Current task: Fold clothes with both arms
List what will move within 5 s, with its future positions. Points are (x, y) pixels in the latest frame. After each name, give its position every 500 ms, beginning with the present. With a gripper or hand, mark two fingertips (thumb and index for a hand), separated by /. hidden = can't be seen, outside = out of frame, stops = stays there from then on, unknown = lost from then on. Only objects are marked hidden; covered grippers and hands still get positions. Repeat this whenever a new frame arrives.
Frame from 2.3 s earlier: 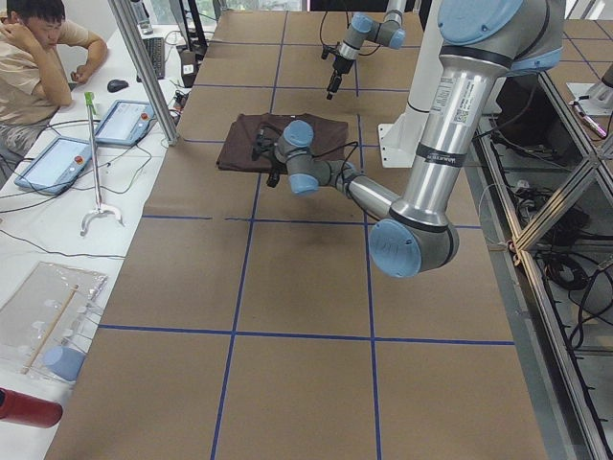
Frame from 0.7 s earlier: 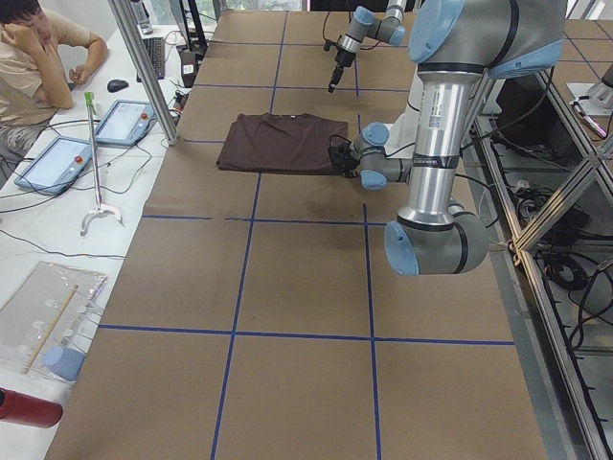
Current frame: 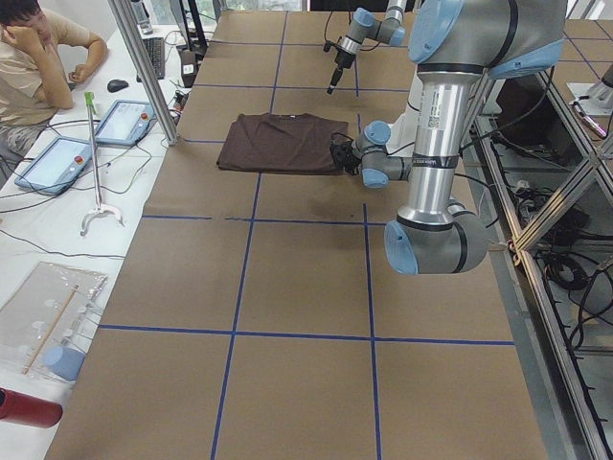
robot's left gripper: (341, 167)/(341, 167) (342, 166)/(342, 165) (342, 164)/(342, 164) (342, 160)/(342, 159) (343, 159)/(343, 159) (343, 160)/(343, 160) (343, 160)/(343, 160) (343, 160)/(343, 160) (344, 159)/(343, 159) (349, 146)/(348, 146) (360, 122)/(360, 121)
robot's right gripper: (328, 93)/(329, 89) (325, 104)/(330, 100) (329, 117)/(335, 110) (330, 123)/(335, 116) (332, 125)/(338, 118) (333, 129)/(338, 121) (334, 130)/(339, 123) (335, 129)/(338, 126) (335, 128)/(335, 127) (332, 117)/(333, 117) (347, 92)/(348, 92)

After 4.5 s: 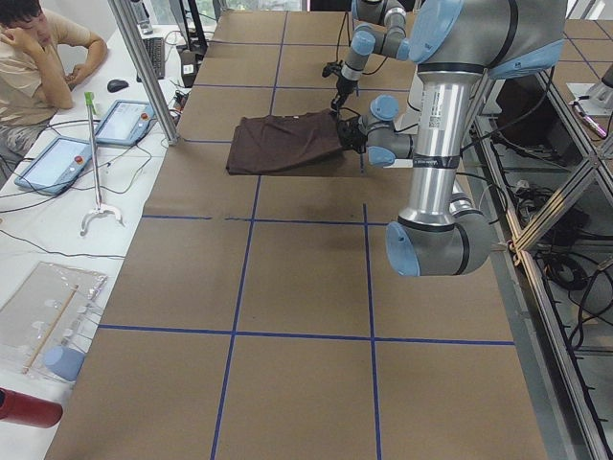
dark brown shirt: (286, 143) (291, 142) (296, 141) (299, 141) (296, 143) stops
robot's left gripper: (348, 147)/(348, 147) (359, 123)/(359, 122) (349, 118)/(349, 118) (313, 126)/(312, 126) (284, 138)/(284, 138) (271, 156)/(271, 156) (271, 166)/(271, 158) (268, 170)/(271, 151) stops
robot's right gripper: (332, 118)/(333, 118) (347, 93)/(347, 93) (342, 91)/(342, 91) (318, 95)/(319, 94) (298, 109)/(298, 108) (290, 120)/(290, 119) (287, 122)/(291, 117) (289, 125)/(297, 114) (288, 134)/(294, 121) (272, 129)/(278, 115) (248, 109)/(255, 96)

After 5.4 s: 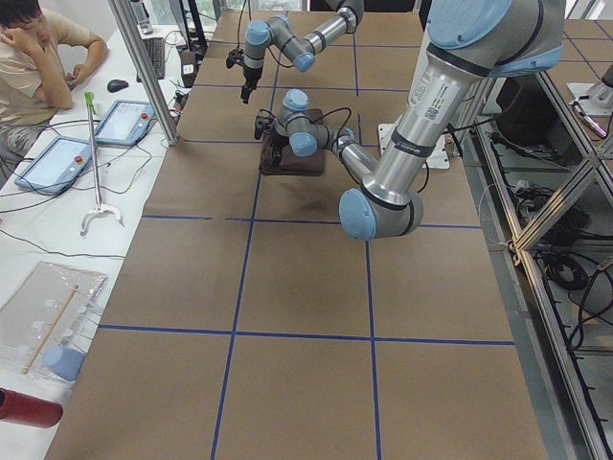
hand on the left: (15, 31)/(3, 31) (27, 31)/(20, 29) (39, 32)/(37, 28) (44, 33)/(45, 27) (43, 33)/(44, 28) (35, 33)/(31, 29) (21, 33)/(10, 33) (22, 40)/(10, 41) (23, 47)/(11, 48) stops
robot's left gripper: (272, 169)/(273, 151) (265, 180)/(266, 163) (242, 199)/(247, 183) (230, 196)/(239, 180) (229, 206)/(243, 187) (252, 257)/(263, 231) (282, 299)/(289, 269) (297, 324)/(302, 292) (298, 326)/(303, 294) (290, 324)/(297, 292) (291, 327)/(297, 294)
robot's right gripper: (246, 102)/(254, 89) (249, 100)/(256, 88) (251, 101)/(257, 89) (256, 92)/(261, 81) (276, 45)/(276, 35) (301, 13)/(301, 3) (324, 5)/outside stops

